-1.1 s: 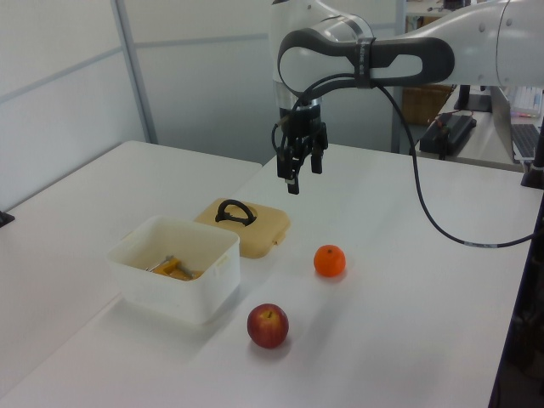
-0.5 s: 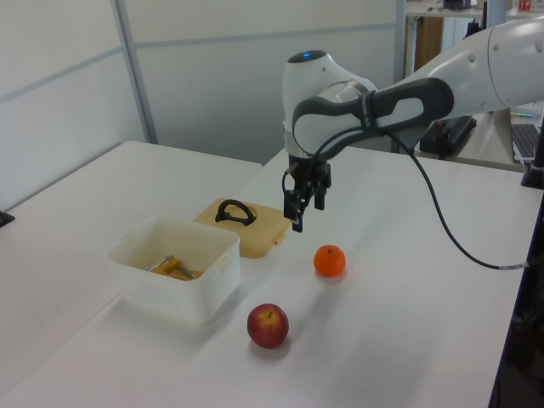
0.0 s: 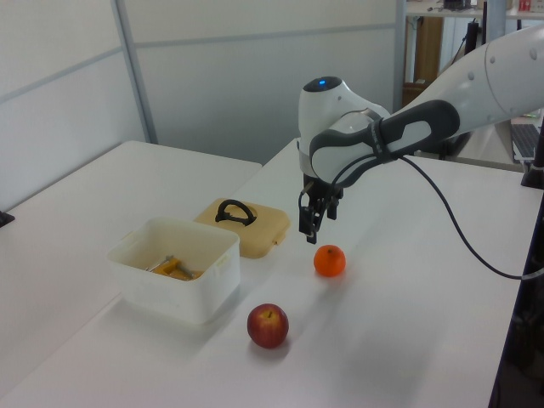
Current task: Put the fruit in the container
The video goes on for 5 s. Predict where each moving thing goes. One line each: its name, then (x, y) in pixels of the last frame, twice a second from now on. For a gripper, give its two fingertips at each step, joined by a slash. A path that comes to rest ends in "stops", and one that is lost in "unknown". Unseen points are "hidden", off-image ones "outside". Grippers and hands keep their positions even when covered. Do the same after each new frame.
orange: (330, 261) (330, 261) (332, 258) (332, 257) (291, 226) (242, 202) (212, 251) (211, 265) stops
red apple: (268, 326) (268, 326) (268, 326) (268, 326) (268, 326) (268, 326) (268, 326) (268, 326) (268, 326) (268, 325) (262, 315)
gripper: (331, 219)/(313, 242) (336, 230)/(319, 254) (339, 240)/(321, 265) (339, 247)/(324, 269) (308, 204)/(286, 219) (253, 195)/(223, 202) (226, 228)/(187, 236) (240, 222)/(203, 238) (275, 262)/(247, 288) (282, 302)/(258, 333) (278, 309)/(254, 337)

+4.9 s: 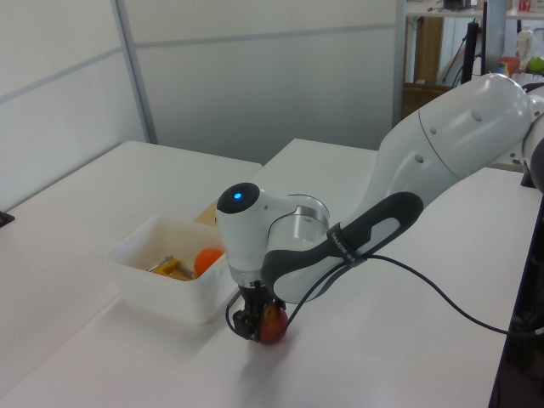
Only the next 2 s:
red apple: (267, 323) (232, 264) (213, 243) (196, 271) (189, 290)
gripper: (279, 310)/(256, 338) (248, 258)/(217, 279) (228, 227)/(192, 235) (221, 225)/(181, 230) (273, 216)/(244, 236)

